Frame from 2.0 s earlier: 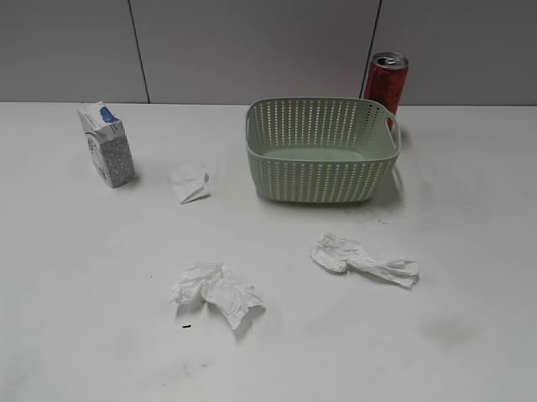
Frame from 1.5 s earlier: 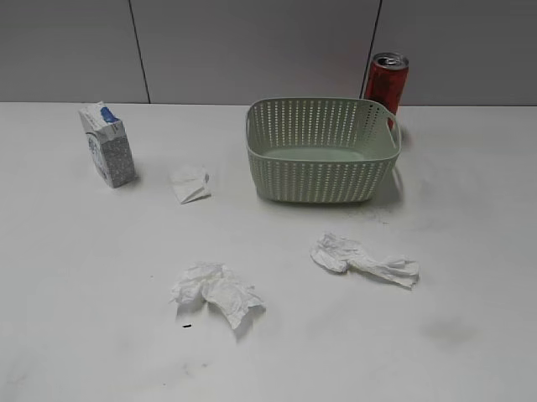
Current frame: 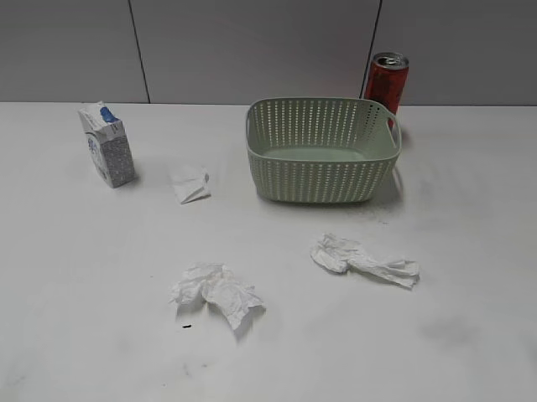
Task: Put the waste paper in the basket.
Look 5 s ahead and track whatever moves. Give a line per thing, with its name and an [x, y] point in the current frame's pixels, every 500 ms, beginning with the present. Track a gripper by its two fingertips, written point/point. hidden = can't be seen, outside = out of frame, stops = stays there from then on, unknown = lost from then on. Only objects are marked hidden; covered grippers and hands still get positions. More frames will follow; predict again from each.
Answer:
long twisted white tissue: [364, 260] [364, 260] [364, 260] [368, 264] [361, 253] [329, 76] [312, 65] [302, 109] [292, 152] stops
robot's right gripper: outside [455, 205]/[501, 197] [338, 240]/[374, 220] [330, 268]/[363, 249] [338, 263]/[341, 261] [303, 60]/[305, 59] [303, 57]/[305, 56] [300, 123]/[327, 111] [349, 49]/[391, 37] [515, 26]/outside outside

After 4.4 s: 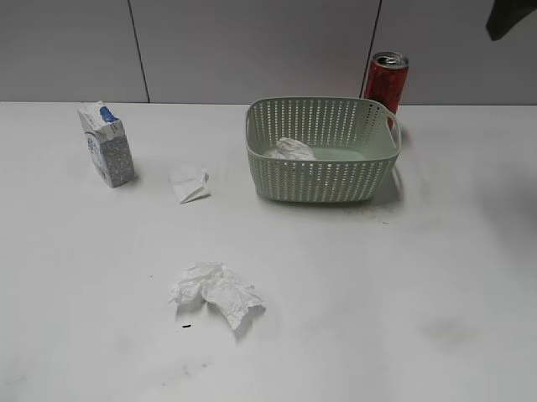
small folded white tissue: [190, 183] [190, 183] [190, 183] [190, 183] [189, 185] hidden hidden [319, 65] [324, 105] [331, 152] [331, 152]
robot's left gripper: outside outside [24, 35]/[66, 54] [160, 125]/[186, 149] [179, 167]/[200, 190] [186, 183]/[199, 197] [208, 101]/[208, 101] [310, 69]/[310, 69] [300, 105]/[330, 130] [175, 2]/[218, 26] outside
robot's right gripper: [489, 32]/outside outside outside outside outside outside outside outside outside outside outside

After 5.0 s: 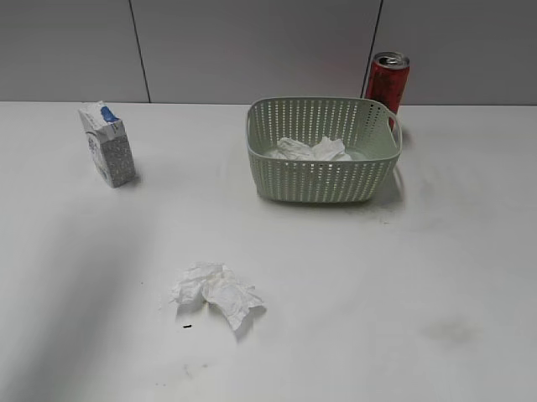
large crumpled white tissue: [217, 293] [217, 293] [217, 293] [224, 288] [235, 283] [288, 180] [338, 81] [310, 151] stops
robot's right gripper: outside [439, 172]/[485, 163] [237, 255]/[278, 225] [163, 298]/[201, 264] [197, 306]/[217, 285] [181, 174]/[182, 174] [315, 72]/[315, 72] [302, 138]/[338, 127] [450, 71]/[496, 65] outside outside

